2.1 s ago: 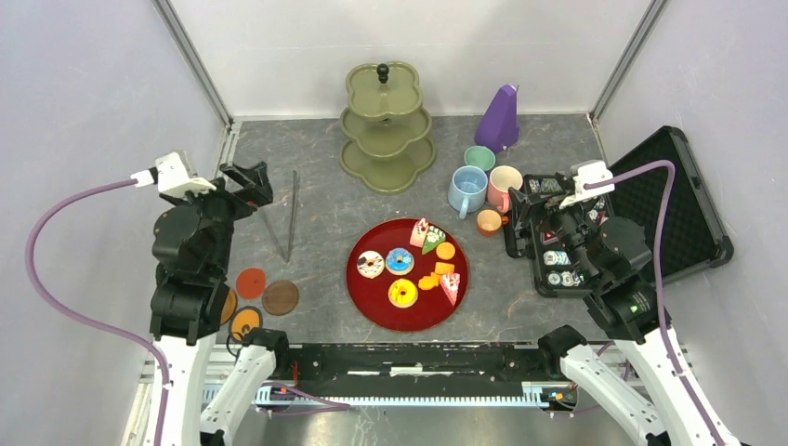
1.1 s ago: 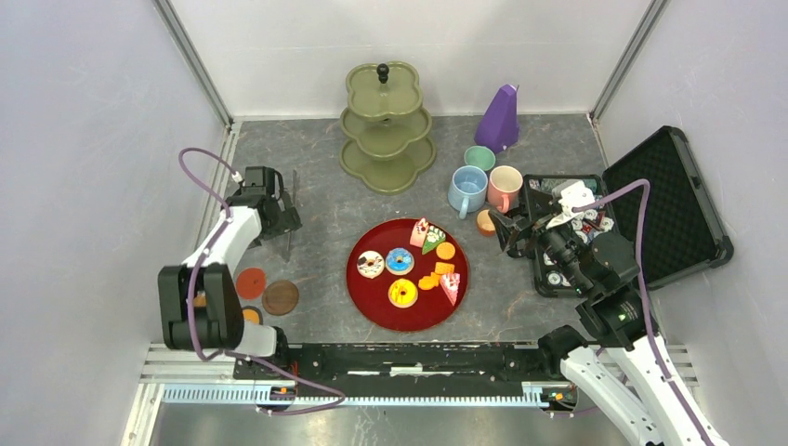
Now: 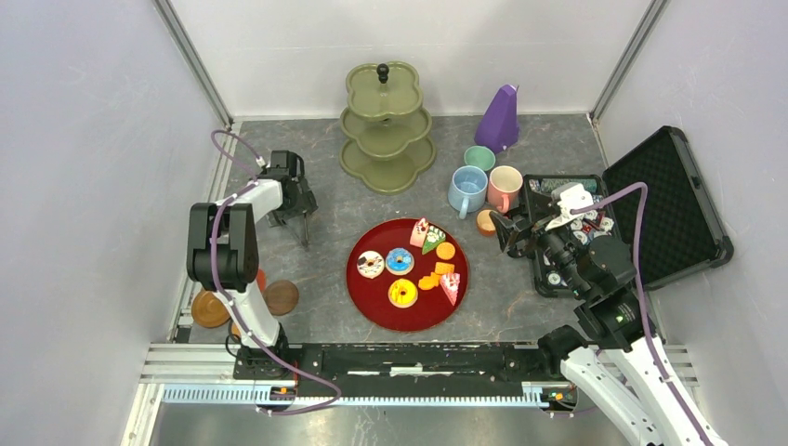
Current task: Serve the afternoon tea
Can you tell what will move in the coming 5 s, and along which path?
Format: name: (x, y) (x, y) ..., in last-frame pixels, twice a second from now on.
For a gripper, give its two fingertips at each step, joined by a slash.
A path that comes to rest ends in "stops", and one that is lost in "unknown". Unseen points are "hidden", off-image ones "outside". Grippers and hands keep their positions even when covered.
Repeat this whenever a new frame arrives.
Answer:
metal tongs: (299, 208) (297, 215) (295, 222) (295, 230) (303, 236) (305, 247) (317, 259) (348, 266) (367, 265) (375, 258) (378, 258)
robot's left gripper: (281, 223)/(308, 212) (285, 219)/(302, 212) (285, 221)/(299, 216) (291, 235)/(303, 231) (302, 242)/(313, 240) (303, 256)/(313, 255) (315, 264)/(325, 264) (343, 274)/(355, 278) (360, 265)/(374, 272) (363, 257)/(380, 266) (365, 258)/(382, 269)
robot's right gripper: (491, 210)/(528, 191) (488, 210)/(525, 192) (470, 207)/(504, 189) (453, 208)/(484, 188) (454, 207)/(486, 186) (449, 211)/(480, 189) (453, 208)/(486, 187) (453, 218)/(485, 199) (457, 218)/(490, 200) (461, 221)/(495, 204) (463, 222)/(496, 205)

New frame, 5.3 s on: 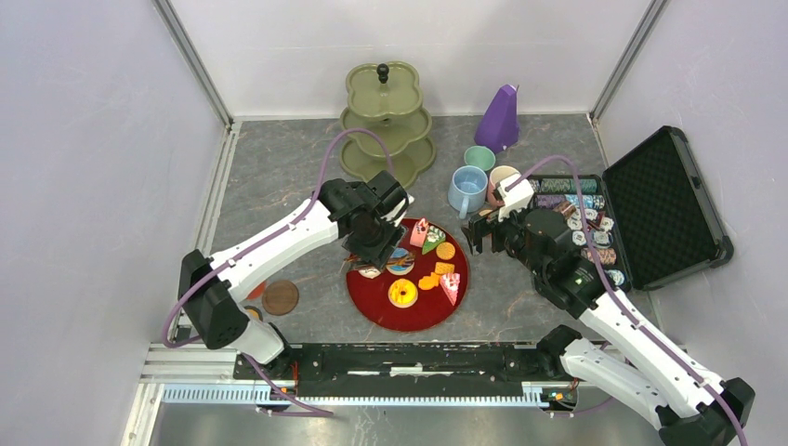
metal tongs: (379, 259) (379, 264) (379, 265) (379, 254) (376, 223) (379, 192) (384, 192) (374, 196) (377, 194) (381, 186) (378, 192)
blue donut: (399, 261) (399, 261) (400, 257) (399, 245) (395, 207) (396, 165) (402, 162) (389, 174) (388, 175) (390, 166) (388, 168)
robot's left gripper: (365, 258)/(383, 270) (367, 260)/(385, 272) (367, 262)/(382, 273) (369, 259)/(382, 268) (366, 226)/(379, 233) (376, 192)/(389, 196) (376, 198)/(390, 201) (363, 200)/(377, 203) (370, 197)/(382, 199) (371, 189)/(383, 190) (374, 187)/(386, 189)
robot's right gripper: (463, 225)/(496, 208) (463, 227)/(496, 211) (464, 229)/(497, 212) (465, 230)/(498, 214) (468, 228)/(502, 213) (473, 226)/(508, 211) stops

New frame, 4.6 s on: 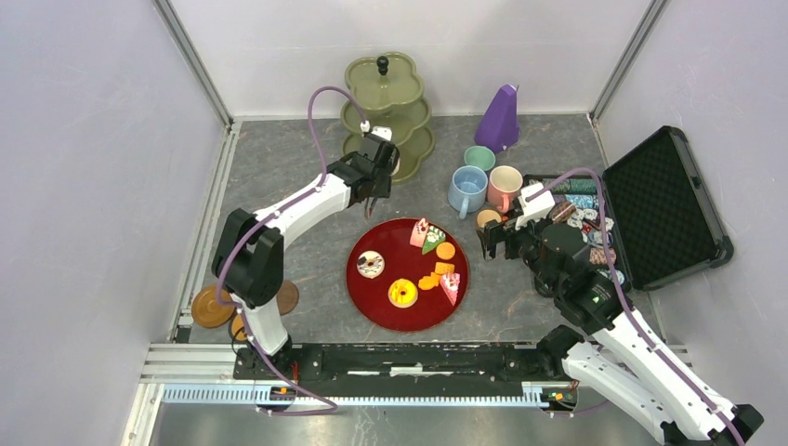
metal tongs: (382, 184) (376, 196) (368, 212) (372, 206) (375, 201) (369, 206) (350, 236) (344, 266) (345, 269) stops
blue donut: (390, 164) (386, 171) (382, 180) (384, 180) stops
robot's left gripper: (371, 187)/(384, 188) (374, 190)/(386, 191) (362, 215)/(374, 217) (363, 208)/(379, 210) (362, 206)/(383, 208) (356, 205)/(375, 207) (334, 244)/(354, 248) (329, 267)/(349, 273) (330, 269)/(351, 275) (335, 271)/(355, 278) (339, 272)/(355, 279)
robot's right gripper: (478, 227)/(513, 212) (477, 227)/(513, 213) (476, 229)/(511, 214) (475, 229)/(510, 215) (475, 230)/(510, 215) (474, 229)/(509, 214) (469, 231)/(503, 216) (464, 230)/(497, 215) (464, 231)/(497, 215) (464, 231)/(497, 216) (461, 237)/(493, 220)

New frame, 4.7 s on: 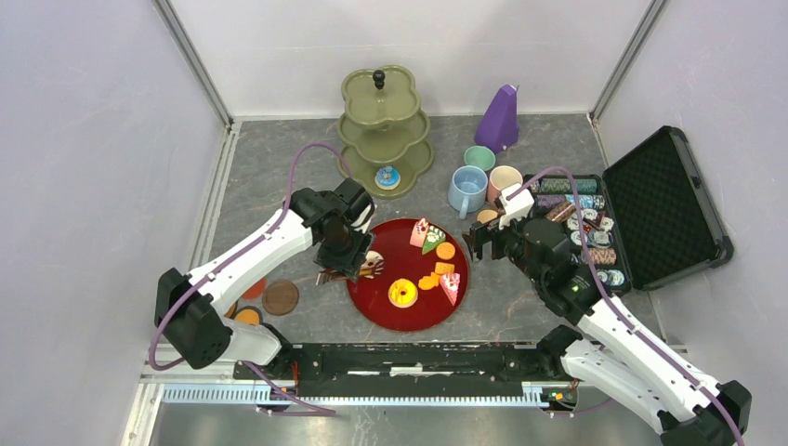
metal tongs: (350, 271) (351, 263) (340, 227) (336, 185) (343, 169) (346, 168) (345, 170) (341, 189) (343, 214) (369, 250) (371, 282)
white donut with chocolate drizzle: (371, 264) (371, 255) (356, 213) (347, 171) (350, 159) stops
robot's left gripper: (337, 272)/(356, 280) (339, 271)/(355, 277) (333, 233)/(349, 237) (325, 188)/(340, 187) (334, 174)/(348, 173) (335, 177)/(352, 177) (334, 179)/(352, 179) (318, 184)/(336, 183) (334, 217)/(352, 220) (364, 250)/(379, 260) (360, 280)/(375, 295)
robot's right gripper: (463, 232)/(496, 216) (462, 242)/(494, 224) (469, 237)/(502, 221) (476, 234)/(511, 222) (488, 233)/(526, 225) (500, 228)/(539, 223) (498, 228)/(538, 223) (494, 226)/(533, 220) (483, 220)/(521, 211) stops

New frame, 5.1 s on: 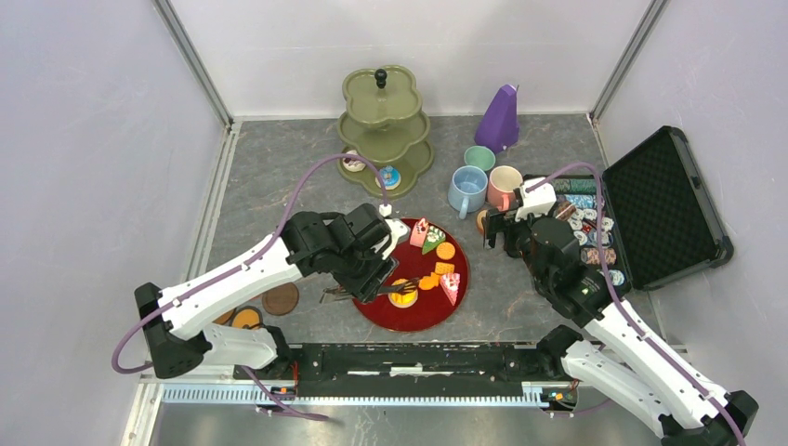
metal tongs: (369, 291) (375, 295) (379, 298) (382, 299) (386, 283) (426, 209) (437, 183) (433, 179) (428, 175) (422, 172) (421, 171)
robot's left gripper: (358, 283)/(374, 298) (362, 290)/(378, 306) (364, 291)/(381, 308) (368, 294)/(382, 309) (367, 278)/(379, 290) (413, 207)/(427, 217) (421, 180)/(435, 186) (418, 179)/(431, 185) (410, 171)/(423, 176) stops
robot's right gripper: (483, 217)/(521, 209) (483, 219)/(521, 211) (482, 222)/(520, 214) (482, 224)/(519, 215) (483, 223)/(520, 215) (498, 217)/(537, 211) (513, 215)/(554, 212) stops

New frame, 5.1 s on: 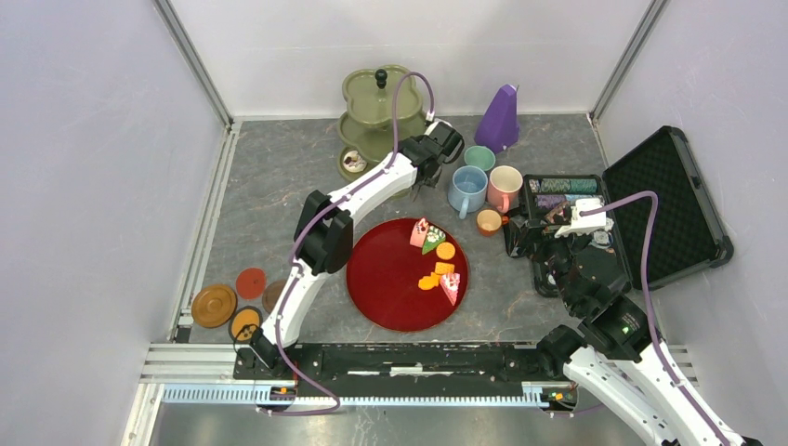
metal tongs: (421, 171) (420, 175) (408, 199) (396, 241) (398, 243) (399, 244) (395, 244) (372, 220) (336, 180) (326, 150) (341, 143)
pink cake slice: (420, 232) (420, 232) (420, 232) (420, 232) (420, 232) (420, 232) (414, 231) (387, 203) (346, 156) (335, 124) (352, 123)
robot's left gripper: (407, 173)/(425, 179) (410, 176)/(427, 182) (393, 200)/(413, 207) (383, 239)/(403, 245) (387, 243)/(405, 249) (389, 246)/(406, 252) (391, 247)/(402, 250) (363, 232)/(373, 235) (316, 195)/(327, 195) (324, 148)/(334, 146) (340, 147)/(350, 145)

